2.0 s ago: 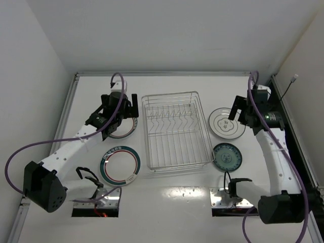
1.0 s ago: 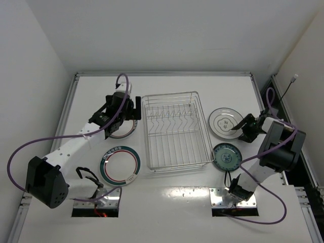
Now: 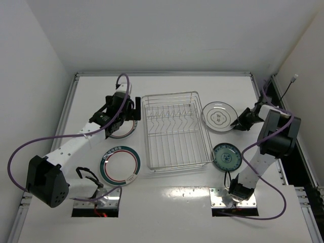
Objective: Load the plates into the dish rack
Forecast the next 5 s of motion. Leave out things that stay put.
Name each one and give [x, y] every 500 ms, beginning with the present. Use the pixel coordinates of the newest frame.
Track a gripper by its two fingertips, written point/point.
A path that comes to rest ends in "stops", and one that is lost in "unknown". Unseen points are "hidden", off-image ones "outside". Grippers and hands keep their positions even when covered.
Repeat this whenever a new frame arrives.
white plate with thin dark rim: [220, 117] [221, 109] [227, 98] [216, 97] [204, 100] [198, 103] [194, 106] [192, 109] [193, 112] stops
robot's left gripper: [120, 110]/[138, 111] [119, 110]/[137, 111] [115, 110]/[133, 110] [112, 109]/[131, 109] [111, 110]/[130, 109] [111, 110]/[130, 109] [111, 110]/[130, 109] [111, 110]/[130, 109] [110, 110]/[129, 109] [122, 114]/[139, 115] [128, 121]/[141, 123]
robot's right gripper: [231, 125]/[233, 127] [231, 126]/[231, 126] [244, 93]/[244, 93] [226, 94]/[226, 94] [215, 92]/[215, 92] [208, 93]/[208, 93] [202, 97]/[202, 97] [196, 102]/[197, 101] [210, 102]/[221, 103] [216, 130]/[218, 130] [209, 132]/[211, 132]

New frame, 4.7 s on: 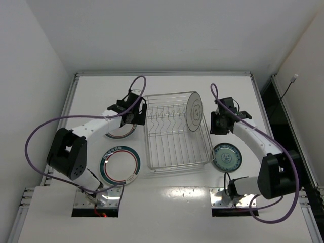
white plate with thin dark rim: [194, 111] [195, 111] [195, 111] [195, 105] [195, 99] stops
small blue-green patterned plate: [227, 157] [227, 157] [227, 157] [227, 157] [227, 157] [227, 157] [227, 157] [223, 154] [217, 148] [217, 146] [223, 133]
wire dish rack: [177, 132] [177, 132] [178, 132] [177, 124] [177, 117] stops
robot's left gripper: [125, 118]/[141, 120] [128, 121]/[141, 123] [131, 112]/[148, 114] [132, 116]/[148, 118] [128, 115]/[145, 116] [125, 115]/[142, 116] [124, 115]/[141, 117] [122, 116]/[139, 117] [122, 116]/[139, 117] stops
robot's right gripper: [211, 132]/[214, 133] [209, 128]/[216, 129] [204, 135]/[209, 135] [207, 135]/[207, 135] [205, 123]/[205, 123] [209, 108]/[226, 112] [235, 139]/[246, 153] [231, 148]/[240, 161] [226, 158]/[226, 158] [224, 156]/[224, 156] [235, 145]/[235, 145]

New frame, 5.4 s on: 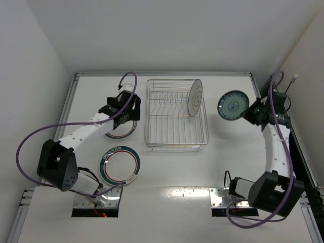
small blue-green patterned plate: [233, 105] [199, 79] [182, 82] [187, 83] [186, 93] [188, 101] stops
plate with green and red rim: [119, 123] [119, 123] [119, 123] [119, 123] [119, 123] [119, 123] [119, 123] [119, 123] [122, 123] [126, 122] [130, 114]
robot's left gripper: [117, 114]/[134, 114] [115, 113]/[132, 113] [114, 113]/[132, 113] [114, 113]/[132, 113] [114, 113]/[132, 113] [112, 113]/[130, 112] [95, 115]/[113, 110] [91, 116]/[102, 105] [105, 123]/[113, 112] [112, 119]/[115, 115] [115, 117]/[115, 117]
robot's right gripper: [242, 114]/[242, 114] [205, 79]/[205, 79] [187, 82]/[187, 82] [200, 81]/[200, 81] [194, 91]/[194, 91] [186, 103]/[192, 102] [180, 116]/[199, 113] [177, 135]/[195, 129] [174, 137]/[190, 131] stops

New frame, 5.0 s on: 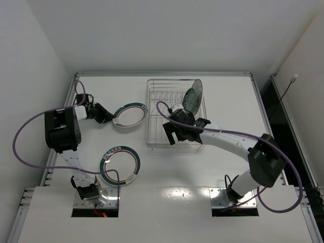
plate with green and red rim: [130, 115] [129, 109] [129, 104] [123, 101] [125, 96] [139, 98] [153, 104] [169, 99] [192, 88] [189, 100] [186, 98]
robot's left gripper: [115, 118]/[115, 117] [111, 107]/[111, 107] [115, 104]/[115, 104] [107, 99]/[107, 99] [108, 95]/[108, 95] [118, 96]/[118, 96] [131, 100]/[131, 100] [122, 98]/[128, 92] [116, 104]/[124, 97] [117, 105]/[125, 98] [117, 106]/[125, 99]
robot's right gripper: [172, 138]/[189, 132] [169, 137]/[185, 130] [153, 118]/[168, 112] [157, 114]/[168, 113] [159, 113]/[167, 113] [159, 109]/[166, 112] [157, 103]/[158, 104] [180, 87]/[181, 87] [200, 89]/[200, 89] [195, 96]/[195, 96] [191, 97]/[193, 96]

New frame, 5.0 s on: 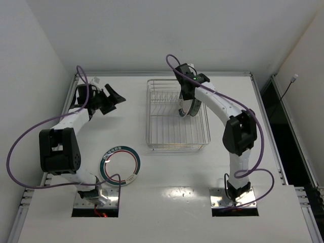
plate with green and red rim: [120, 166] [120, 166] [120, 166] [120, 166] [120, 166] [120, 166] [120, 166] [121, 165] [130, 156] [123, 144] [119, 136]
robot's left gripper: [117, 106]/[125, 99] [102, 108]/[113, 100] [95, 135]/[107, 125] [104, 138]/[116, 130] [109, 137]/[123, 134] [127, 142]/[135, 142] [130, 150]/[130, 150] [132, 160]/[132, 159] [140, 139]/[140, 139] [133, 129]/[133, 128] [117, 133]/[123, 129]
robot's right gripper: [191, 97]/[193, 96] [190, 95]/[201, 94] [183, 136]/[195, 133] [178, 139]/[190, 135] [158, 149]/[166, 146] [162, 147]/[170, 143] [164, 150]/[173, 146] [167, 150]/[177, 145] stops

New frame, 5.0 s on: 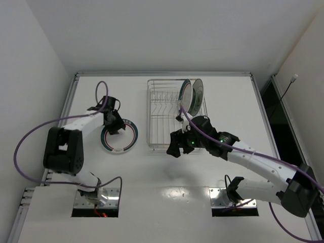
plate with green and red rim: [119, 136] [119, 136] [120, 135] [121, 129] [118, 115] [137, 117] [158, 119] [173, 107] [190, 87] [183, 94] [180, 98]
robot's left gripper: [120, 132]/[124, 129] [91, 142]/[100, 128] [105, 146]/[109, 138] [112, 142]/[112, 142] [101, 118]/[101, 118] [122, 126]/[122, 126] [141, 126]/[141, 126] [124, 113]/[134, 109] [95, 122]/[111, 116] stops
robot's right gripper: [167, 152]/[177, 147] [167, 153]/[177, 148] [167, 153]/[177, 149] [167, 153]/[177, 149] [167, 153]/[177, 149] [157, 129]/[167, 125] [162, 122]/[166, 121] [182, 108]/[183, 108] [195, 91]/[196, 91] [187, 93]/[188, 93] [181, 98]/[188, 97]

